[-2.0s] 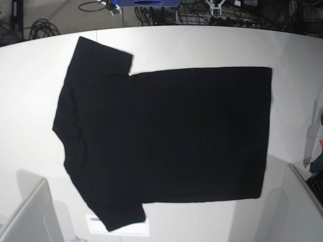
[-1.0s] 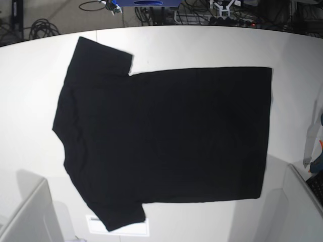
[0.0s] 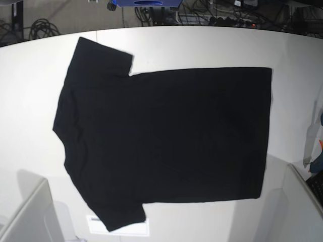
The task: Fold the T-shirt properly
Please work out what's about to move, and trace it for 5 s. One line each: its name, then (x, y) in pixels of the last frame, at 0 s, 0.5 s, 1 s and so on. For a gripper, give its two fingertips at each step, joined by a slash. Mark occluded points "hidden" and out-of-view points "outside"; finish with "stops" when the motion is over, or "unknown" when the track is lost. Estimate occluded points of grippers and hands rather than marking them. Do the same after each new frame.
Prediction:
black T-shirt: (159, 134) (159, 134) (159, 134) (159, 134) (159, 134) (159, 134) (159, 134) (159, 134) (159, 134) (162, 130) (164, 125)
robot's left gripper: outside outside (280, 22)/(280, 22) (284, 28)/(280, 28) (283, 45)/(272, 47) (283, 55)/(267, 61) (285, 63)/(273, 73) (271, 74)/(261, 82) (267, 77)/(264, 80) (270, 67)/(270, 67) (275, 61)/(275, 61)
robot's right gripper: outside (62, 14)/(62, 14) (72, 68)/(63, 64) (71, 71)/(63, 64) (81, 70)/(72, 64) (78, 65)/(78, 65) (79, 65)/(79, 65) (79, 65)/(79, 65) (79, 65)/(79, 65) (75, 61)/(75, 61) (71, 63)/(71, 63)

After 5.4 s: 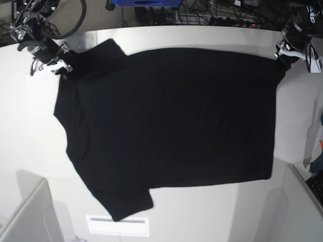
black T-shirt: (167, 121) (169, 133) (170, 141) (170, 143) (170, 143) (170, 143) (170, 143) (170, 143) (170, 143) (170, 143) (170, 134)
robot's left gripper: (279, 71)/(278, 71) (289, 92)/(289, 92) (290, 99)/(290, 99) (284, 110)/(283, 110) (277, 119)/(277, 119) (278, 121)/(278, 121) (297, 123)/(283, 137) (296, 81)/(286, 91) (281, 98)/(274, 106) (274, 104)/(272, 106) (273, 102)/(272, 102)
robot's right gripper: (72, 81)/(72, 81) (72, 112)/(72, 111) (88, 133)/(88, 133) (85, 143)/(85, 142) (85, 145)/(85, 145) (84, 145)/(84, 145) (68, 149)/(65, 142) (71, 95)/(68, 88) (76, 93)/(73, 85) (70, 105)/(69, 97) (66, 99)/(66, 99)

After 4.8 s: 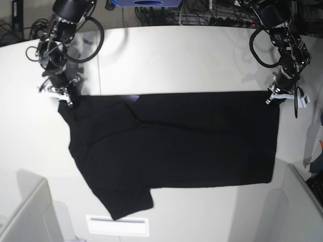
black T-shirt: (170, 143) (170, 120) (170, 97) (170, 91) stops
robot's left gripper: (273, 104)/(272, 105) (275, 80)/(274, 80) (279, 57)/(278, 57) (281, 56)/(280, 56) (321, 59)/(308, 65) (297, 86)/(297, 86) (299, 84)/(296, 85) (298, 94)/(295, 95) (304, 134)/(285, 140) (283, 138)/(264, 142) (276, 140)/(271, 141)
robot's right gripper: (71, 104)/(70, 101) (64, 72)/(64, 72) (65, 53)/(65, 52) (66, 47)/(66, 47) (42, 57)/(39, 49) (82, 154)/(75, 148) (91, 158)/(79, 152) (91, 154)/(87, 153) stops

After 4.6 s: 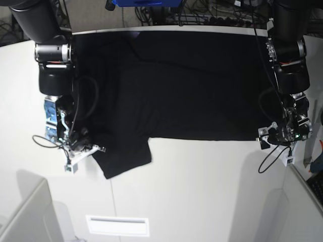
black T-shirt: (170, 90) (170, 92) (171, 93) (174, 84) (178, 75) (182, 68) (185, 66) (185, 66) (184, 67) (182, 74) (179, 85)
robot's left gripper: (281, 139)/(261, 143) (273, 141)/(273, 141) (273, 133)/(272, 133) (292, 126)/(291, 126) (293, 102)/(292, 102) (293, 82)/(292, 81) (289, 74)/(288, 74) (307, 85)/(289, 74) (293, 62)/(293, 62) (273, 82)/(273, 82) (284, 98)/(284, 98)
robot's right gripper: (89, 154)/(89, 154) (89, 154)/(89, 154) (89, 166)/(89, 166) (77, 148)/(77, 148) (77, 107)/(77, 107) (85, 81)/(85, 81) (85, 76)/(85, 76) (84, 81)/(76, 78) (95, 84)/(94, 84) (90, 91)/(90, 91) (82, 114)/(82, 114)

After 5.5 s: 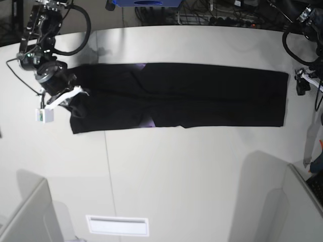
black T-shirt: (176, 97) (176, 97) (177, 97) (181, 97) (178, 96) (172, 96) (169, 96) stops
robot's left gripper: (320, 93)/(299, 94) (296, 95)/(274, 98) (282, 103)/(267, 105) (286, 99)/(284, 99) (250, 103)/(248, 102) (214, 105)/(211, 104) (208, 103)/(206, 102) (208, 103)/(206, 102) (192, 99)/(171, 86) (274, 99)/(274, 99) (279, 87)/(278, 87)
robot's right gripper: (80, 119)/(80, 119) (111, 112)/(111, 112) (111, 112)/(111, 112) (110, 111)/(110, 111) (110, 110)/(110, 110) (110, 110)/(110, 110) (110, 110)/(110, 110) (110, 110)/(109, 110) (103, 110)/(103, 110) (97, 113)/(83, 108) (95, 111)/(81, 108)

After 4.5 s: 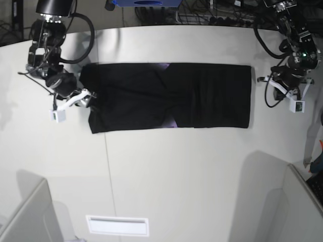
black T-shirt: (168, 96) (168, 96) (169, 96) (157, 97) (173, 95) (187, 93) (189, 93) (189, 93) stops
robot's left gripper: (274, 99)/(274, 99) (279, 87)/(278, 87) (254, 100)/(254, 100) (232, 107)/(232, 107) (213, 104)/(212, 104) (221, 95)/(221, 95) (221, 94)/(221, 94) (221, 94)/(221, 94) (232, 90)/(232, 90) (230, 88)/(230, 88) (258, 73)/(258, 73)
robot's right gripper: (97, 113)/(83, 108) (95, 111)/(81, 108) (114, 103)/(101, 102) (99, 105)/(97, 105) (157, 103)/(155, 103) (194, 101)/(192, 101) (199, 104)/(197, 104) (201, 101)/(199, 101) (206, 101)/(204, 101) (204, 101)/(202, 101) (211, 101)/(198, 101)

